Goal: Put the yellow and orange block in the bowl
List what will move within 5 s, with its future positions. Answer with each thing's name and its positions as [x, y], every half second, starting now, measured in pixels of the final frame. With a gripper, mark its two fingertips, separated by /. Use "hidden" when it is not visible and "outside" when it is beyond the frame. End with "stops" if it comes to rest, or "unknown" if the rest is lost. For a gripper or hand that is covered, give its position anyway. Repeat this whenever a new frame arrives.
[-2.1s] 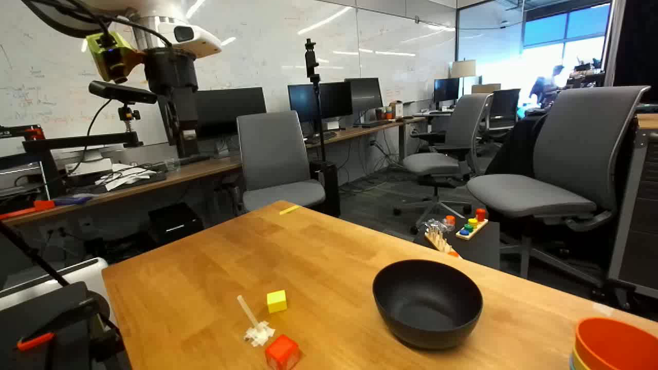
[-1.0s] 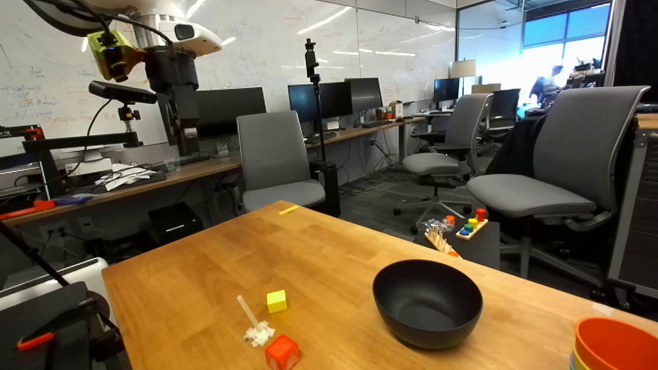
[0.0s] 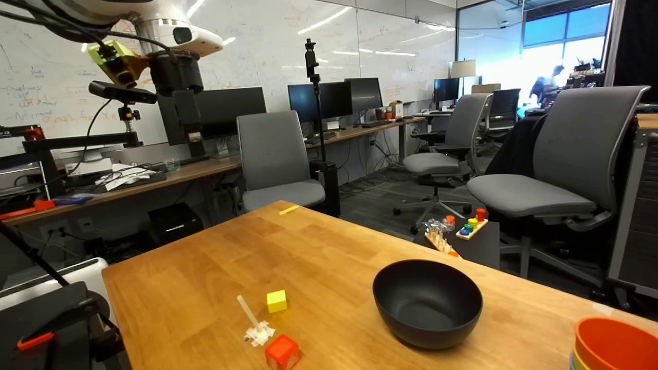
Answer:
gripper: [201, 155]/[198, 157] [222, 158]/[225, 158] [238, 193]/[240, 188] [251, 221]/[251, 212] [258, 254]/[261, 242] [261, 278]/[265, 262] [274, 288]/[278, 270] [275, 299]/[277, 281] [272, 308]/[274, 291] [273, 315]/[275, 300] [276, 312]/[278, 303]

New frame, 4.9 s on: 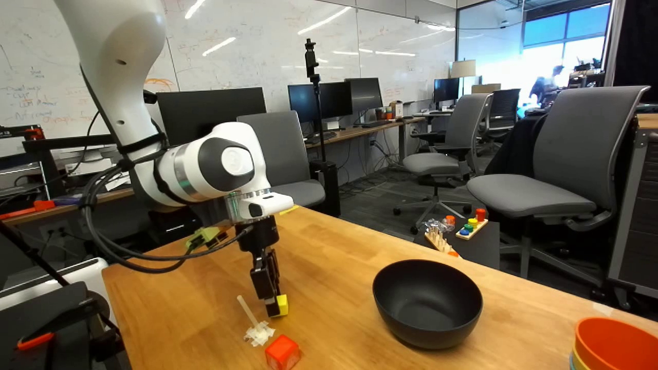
yellow block: [279, 306] [284, 299] [296, 277] [308, 255] [323, 240] [349, 241] [363, 244] [374, 258] [391, 277] [402, 278] [400, 295]
gripper: [275, 314]/[277, 304] [279, 308]/[280, 300] [284, 294]/[286, 287] [297, 258]/[299, 252] [318, 243]/[321, 236] [344, 246]/[349, 238] [360, 245]/[365, 237] [368, 262]/[374, 253] [384, 282]/[391, 273] [397, 282]/[403, 274] [395, 296]/[402, 289]

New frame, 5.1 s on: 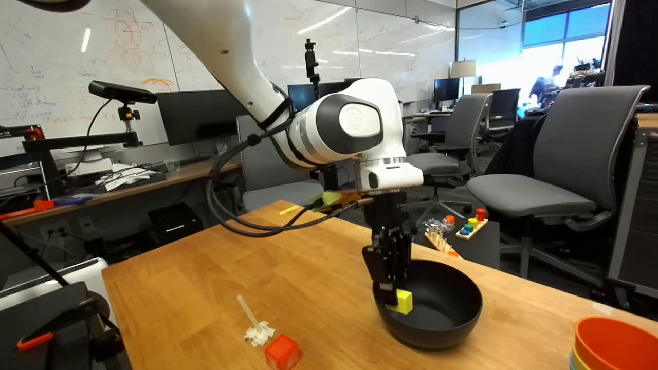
yellow block: [399, 301] [401, 308] [422, 315] [429, 317] stops
gripper: [393, 304]/[401, 297] [394, 312]/[402, 304] [390, 303]/[407, 288] [379, 259]/[393, 243] [335, 214]/[339, 202] [301, 214]/[296, 205] [295, 227]/[288, 217] [283, 252]/[279, 238] [273, 287]/[275, 266] [268, 322]/[275, 294] [268, 351]/[281, 316]

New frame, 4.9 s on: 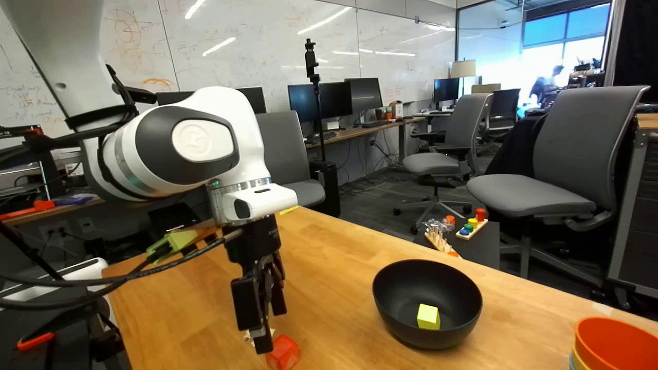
orange block: [283, 354] [283, 354] [283, 354] [283, 354] [282, 357] [282, 358] [292, 346] [314, 310] [347, 291] [378, 273] [396, 274]
gripper: [268, 348]/[280, 314] [264, 362]/[286, 325] [265, 362]/[289, 327] outside/[289, 342] outside/[289, 354] outside/[289, 356] [286, 358]/[298, 341] [311, 321]/[319, 305] [344, 295]/[351, 282] [376, 281]/[384, 269] [393, 281]/[402, 270]

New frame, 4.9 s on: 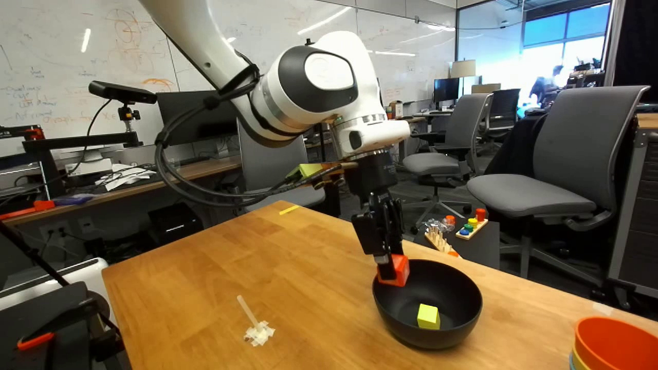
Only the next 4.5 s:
orange block: [394, 270] [408, 296] [416, 288] [407, 290] [397, 304] [404, 318] stops
gripper: [391, 278]/[399, 267] [406, 305]/[415, 295] [414, 297]/[424, 287] [403, 294]/[415, 284] [388, 319]/[401, 309] [382, 312]/[404, 295] [380, 265]/[398, 247] [335, 215]/[343, 203] [271, 200]/[272, 193] [226, 205]/[216, 202]

